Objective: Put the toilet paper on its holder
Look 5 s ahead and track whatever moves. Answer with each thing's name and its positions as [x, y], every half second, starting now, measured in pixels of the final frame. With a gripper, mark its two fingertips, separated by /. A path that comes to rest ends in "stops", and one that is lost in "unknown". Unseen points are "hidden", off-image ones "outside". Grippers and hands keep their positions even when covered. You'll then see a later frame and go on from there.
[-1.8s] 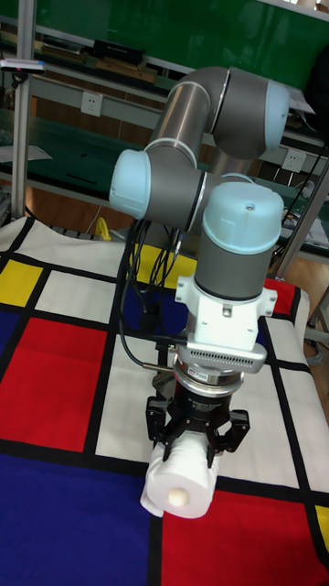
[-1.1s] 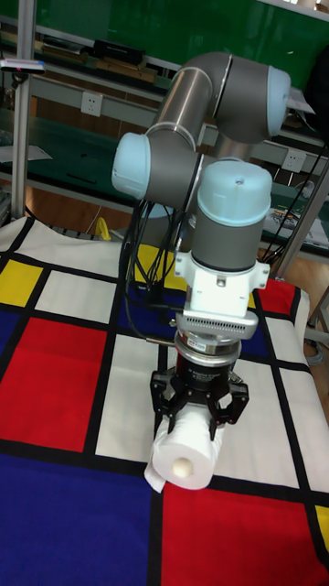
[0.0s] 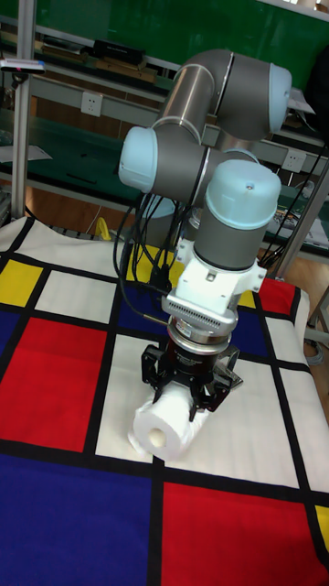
white toilet paper roll: [170, 419] [159, 412] [157, 411] [156, 412] [162, 406] [167, 400] [174, 398] [176, 396] [173, 395] [171, 393] [170, 391]
black two-finger gripper: [154, 404]/[191, 421] [144, 397]/[180, 414] [141, 398]/[178, 413] [140, 400]/[178, 413] [146, 393]/[183, 407] [151, 388]/[187, 401] [157, 386]/[194, 398] [160, 384]/[195, 397] [157, 382]/[192, 397] [155, 380]/[189, 396] [155, 377]/[189, 393]

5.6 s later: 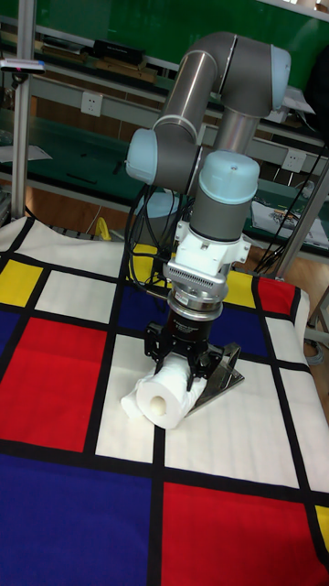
white toilet paper roll: [170, 388] [170, 387] [169, 385] [170, 384] [174, 381] [180, 380] [186, 381] [182, 380] [179, 377] stops
chrome toilet paper holder: [206, 377] [206, 377] [207, 375] [207, 375] [208, 374] [210, 373] [210, 373] [210, 373] stops
black two-finger gripper: [155, 375]/[189, 391] [155, 374]/[188, 389] [154, 373]/[188, 387] [154, 372]/[188, 386] [159, 369]/[193, 384] [166, 368]/[199, 384] [171, 368]/[205, 385] [167, 367]/[201, 384] [164, 364]/[197, 381] stops

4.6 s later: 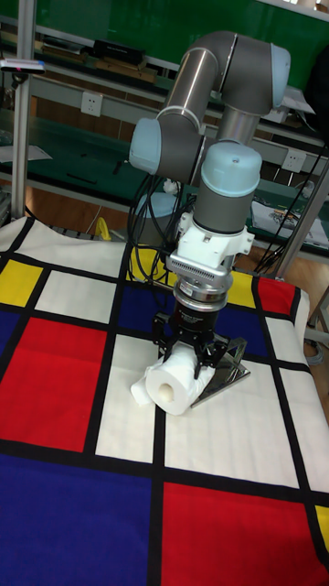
black two-finger gripper: [163, 363]/[196, 379] [163, 363]/[195, 379] [162, 363]/[195, 379] [160, 363]/[193, 380] [160, 363]/[193, 380] [160, 363]/[193, 381] [158, 364]/[192, 379] [157, 365]/[192, 378] [158, 366]/[194, 377] [162, 368]/[198, 377] [166, 369]/[202, 377]

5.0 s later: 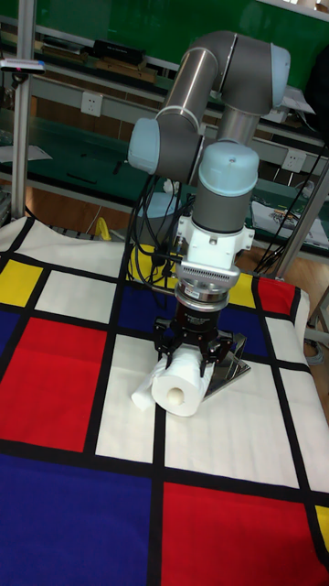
white toilet paper roll: [182, 377] [184, 378] [186, 378] [188, 377] [188, 377] [186, 377] [183, 378] [181, 378] [178, 373] [174, 368] [171, 365]
black two-finger gripper: [166, 369]/[202, 377] [168, 370]/[204, 377] [170, 370]/[206, 377] [171, 370]/[207, 377] [172, 370]/[208, 375] [169, 371]/[206, 375] [167, 373]/[203, 375] [165, 374]/[202, 375] [161, 368]/[198, 370] [158, 363]/[194, 365] [155, 359]/[190, 362]

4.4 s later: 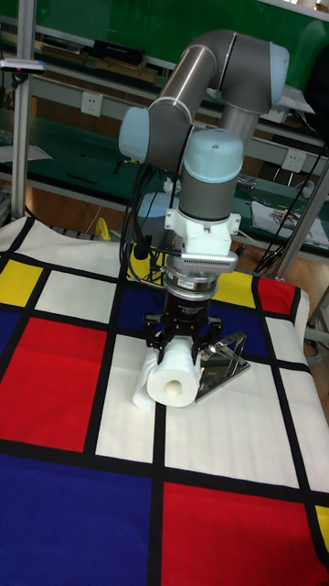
white toilet paper roll: [175, 368] [172, 365] [168, 362] [165, 359] [166, 359] [168, 358] [174, 360] [182, 365] [192, 372] [202, 380] [203, 383]
chrome toilet paper holder: [214, 365] [214, 365] [214, 365] [214, 365] [214, 365] [214, 365] [214, 365] [216, 366] [220, 368] [224, 370] [225, 371]
black two-finger gripper: [158, 364]/[194, 365] [155, 360]/[191, 363] [153, 356]/[187, 361] [150, 352]/[184, 358] [151, 352]/[185, 357] [152, 352]/[187, 356] [158, 353]/[193, 357] [165, 358]/[201, 362] [175, 366]/[212, 370] [186, 374]/[223, 377] [186, 377]/[224, 380]

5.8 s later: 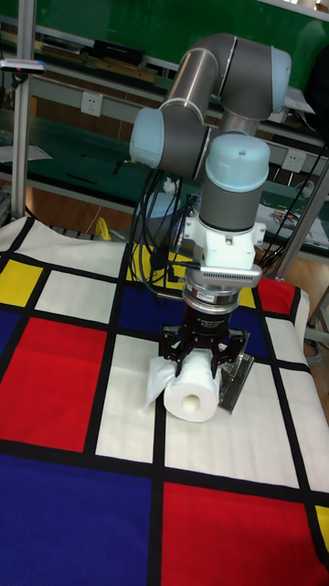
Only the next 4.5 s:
white toilet paper roll: [194, 383] [195, 385] [196, 388] [196, 388] [196, 388] [195, 389] [196, 388] [197, 387] [200, 389] [203, 392]
black two-finger gripper: [176, 377]/[214, 378] [177, 379]/[215, 381] [178, 382]/[216, 383] [178, 382]/[216, 383] [178, 383]/[216, 384] [177, 383]/[215, 384] [178, 383]/[216, 383] [180, 382]/[217, 382] [182, 383]/[219, 384] [185, 386]/[222, 387]

